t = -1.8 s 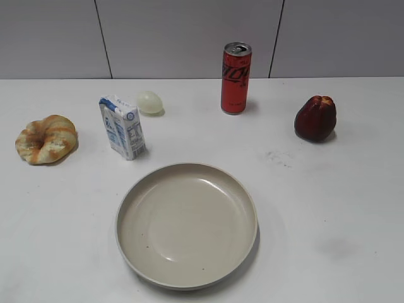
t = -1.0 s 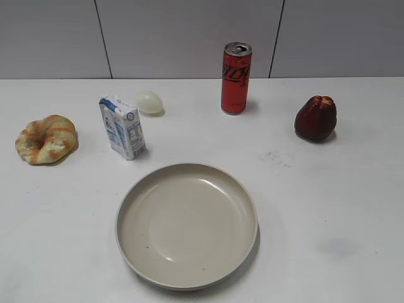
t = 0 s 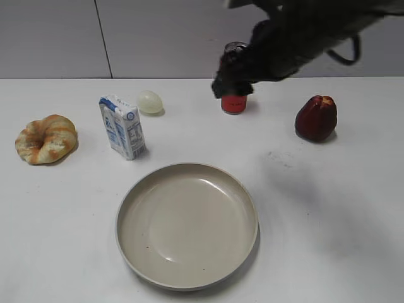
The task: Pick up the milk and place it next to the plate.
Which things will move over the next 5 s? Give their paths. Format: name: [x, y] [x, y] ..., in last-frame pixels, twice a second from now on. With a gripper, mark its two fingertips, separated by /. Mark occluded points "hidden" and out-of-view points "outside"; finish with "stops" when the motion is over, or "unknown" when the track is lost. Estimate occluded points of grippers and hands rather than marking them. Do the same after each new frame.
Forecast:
blue and white milk carton: [122, 128] [122, 128] [122, 128] [122, 128] [122, 128] [123, 128] [121, 122] [113, 109] [100, 140] [92, 199] [95, 192]
robot's right gripper: [224, 91]/[254, 79] [114, 89]/[148, 71] [99, 102]/[130, 85] [112, 119]/[130, 109] [111, 123]/[127, 114] [113, 123]/[126, 116] [114, 120]/[127, 112] [98, 93]/[114, 87] [82, 127]/[101, 119] [72, 181]/[94, 172] [77, 166]/[100, 163]

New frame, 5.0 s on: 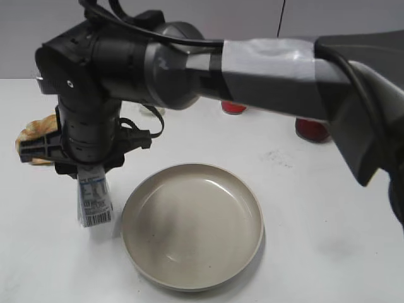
blue and white milk carton: [94, 192] [104, 188] [100, 197] [97, 205] stops
robot's right gripper: [79, 172]/[101, 169] [91, 168]/[113, 167] [91, 180]/[114, 180] [74, 184]/[117, 184] [73, 110]/[117, 96] [74, 91]/[115, 74] [220, 131]/[252, 112] [366, 185]/outside outside outside outside

